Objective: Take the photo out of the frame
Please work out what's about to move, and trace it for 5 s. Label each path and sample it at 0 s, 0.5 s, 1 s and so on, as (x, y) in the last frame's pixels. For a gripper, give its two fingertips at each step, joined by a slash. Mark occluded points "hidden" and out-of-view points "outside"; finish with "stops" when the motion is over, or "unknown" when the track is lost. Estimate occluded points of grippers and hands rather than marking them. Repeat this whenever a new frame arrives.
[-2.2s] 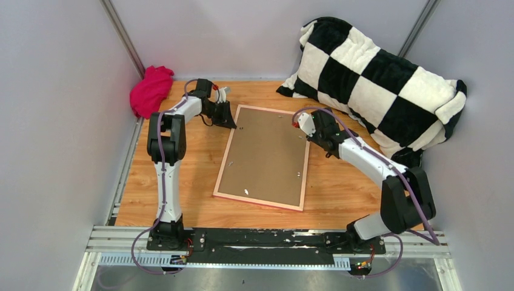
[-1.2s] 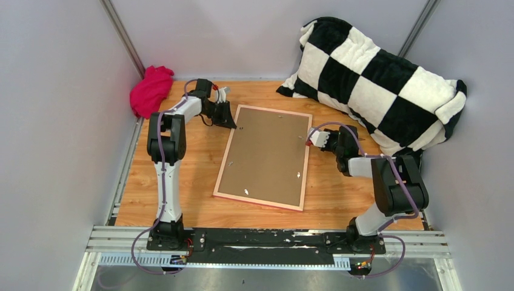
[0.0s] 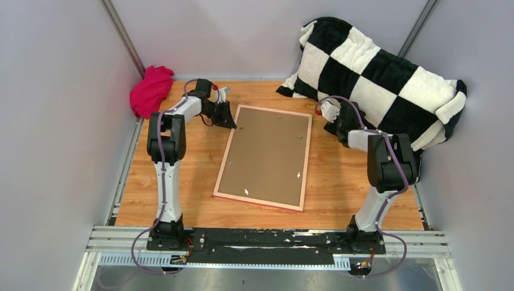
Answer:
robot's left gripper: (234, 128)/(236, 127) (234, 128)/(236, 127) (232, 127)/(234, 127) (222, 138)/(229, 141) (235, 168)/(238, 184) (253, 189)/(250, 205) (255, 195)/(252, 208) (256, 200)/(255, 203) (255, 199)/(255, 200) (251, 196)/(251, 196) (251, 192)/(250, 193)
robot's right gripper: (345, 128)/(358, 112) (324, 125)/(339, 107) (294, 162)/(303, 140) (297, 164)/(306, 142) (310, 150)/(326, 131) (335, 135)/(357, 121) (334, 136)/(356, 122) (333, 137)/(355, 122) (326, 146)/(344, 128) (318, 178)/(320, 154) (313, 192)/(308, 170)

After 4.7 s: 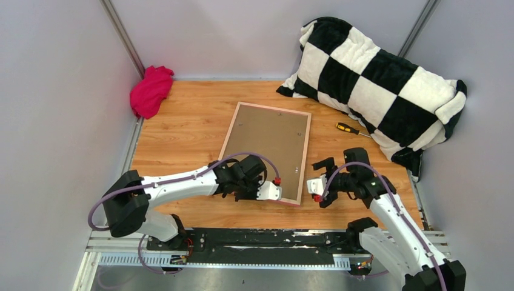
pink picture frame: (266, 150) (266, 150) (266, 149) (262, 144) (256, 131) (246, 123) (243, 120) (247, 122) (251, 123) (258, 116) (266, 122)
seaside photo: hidden hidden hidden hidden hidden hidden hidden (248, 123) (251, 124) (258, 117) (266, 123)
brown backing board: (266, 150) (266, 150) (266, 149) (262, 144) (256, 130) (246, 120) hidden hidden hidden hidden hidden
robot's left gripper: (251, 193)/(251, 194) (251, 191)/(251, 192) (251, 190)/(251, 191) (248, 184)/(247, 185) (238, 143)/(243, 163) (213, 103)/(231, 123) (170, 80)/(200, 92) (156, 73)/(191, 84) (155, 73)/(190, 83) (160, 76)/(194, 86) (176, 82)/(205, 94)
robot's right gripper: (316, 190)/(312, 165) (308, 186)/(304, 167) (300, 180)/(296, 162) (295, 168)/(293, 161) (283, 151)/(283, 147) (276, 133)/(277, 128) (275, 133)/(277, 128) (280, 131)/(282, 126) (287, 130)/(288, 125) (294, 115)/(296, 112) (306, 115)/(308, 115)

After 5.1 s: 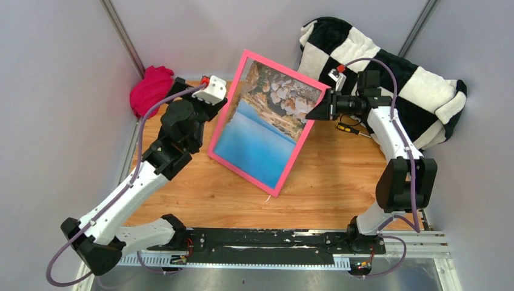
pink picture frame: (267, 123) (265, 136) (263, 151) (271, 161) (278, 168) (281, 169) (294, 171) (303, 172) (312, 173) (313, 168) (311, 160)
seaside photo: (267, 125) (264, 137) (262, 150) (262, 154) (262, 155) (264, 156) (274, 160) (284, 163) (293, 167) stops
brown backing board: hidden hidden (262, 150) (262, 150) (262, 150) (264, 150) (273, 154) (280, 157) (288, 160) stops
robot's left gripper: (178, 82)/(206, 94) (186, 96)/(208, 107) (197, 108)/(217, 118) (214, 126)/(231, 136) (218, 133)/(234, 143) (225, 140)/(238, 148) (236, 149)/(247, 157) (248, 160)/(257, 167) (251, 162)/(259, 170) (249, 162)/(257, 170) (241, 157)/(251, 163)
robot's right gripper: (306, 117)/(308, 117) (305, 127)/(307, 128) (307, 141)/(310, 144) (314, 145)/(321, 148) (320, 139)/(335, 140) (325, 153)/(339, 151) (330, 161)/(346, 157) (343, 167)/(351, 165) (347, 167)/(361, 164) (352, 168)/(354, 168) (349, 157)/(352, 157)

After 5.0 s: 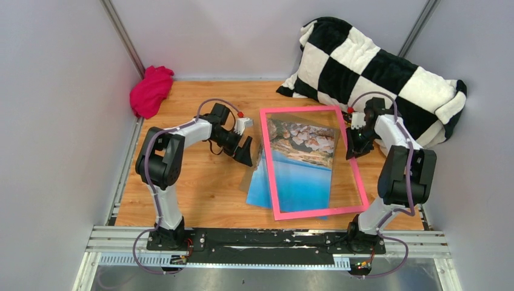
pink picture frame: (312, 162) (299, 138) (271, 147) (262, 155) (262, 155) (262, 155) (262, 155) (262, 155) (262, 155) (260, 155) (253, 157)
robot's left gripper: (242, 158)/(252, 164) (223, 129)/(237, 134) (208, 126)/(226, 130) (205, 133)/(223, 137) (215, 138)/(233, 142) (214, 141)/(231, 147) (216, 141)/(232, 148) (216, 141)/(231, 148) (215, 141)/(229, 148) (212, 141)/(225, 148) (209, 142)/(218, 146)
robot's right gripper: (349, 158)/(352, 158) (336, 139)/(339, 139) (303, 144)/(305, 144) (293, 140)/(301, 141) (310, 147)/(318, 144) (327, 157)/(334, 154) (332, 148)/(340, 143) (330, 145)/(338, 140) (320, 149)/(327, 144) stops

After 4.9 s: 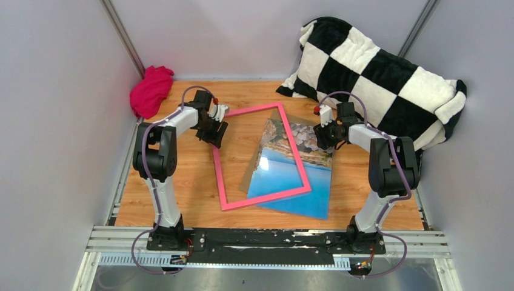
pink picture frame: (256, 155) (244, 162) (230, 163) (222, 159) (211, 155) (207, 154) (207, 154) (207, 154) (203, 153) (198, 152) (197, 152)
robot's left gripper: (209, 142)/(220, 146) (206, 142)/(211, 144) (194, 141)/(199, 142) (184, 137)/(189, 138) (173, 135)/(178, 137) (161, 128)/(167, 130) (168, 138)/(180, 141) (169, 142)/(180, 144) (163, 145)/(170, 147) (157, 142)/(163, 143) (156, 134)/(171, 136)

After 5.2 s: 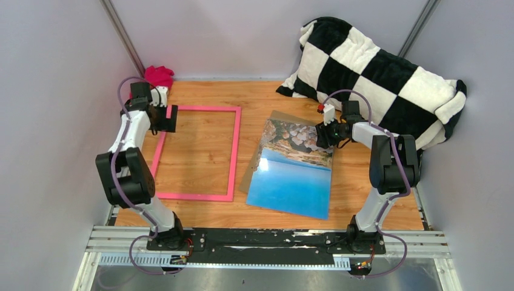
robot's left gripper: (152, 127)/(174, 129) (183, 116)/(205, 130) (181, 94)/(204, 109) (216, 109)/(235, 127) (248, 125)/(259, 145) (259, 135)/(270, 155) (259, 144)/(271, 163) (260, 150)/(271, 168) (262, 154)/(273, 171) stops
robot's right gripper: (318, 145)/(325, 141) (320, 149)/(329, 144) (337, 137)/(356, 126) (341, 134)/(364, 125) (331, 141)/(351, 134) (334, 146)/(351, 142) (329, 156)/(343, 157) (327, 159)/(338, 162) (325, 162)/(336, 167) stops

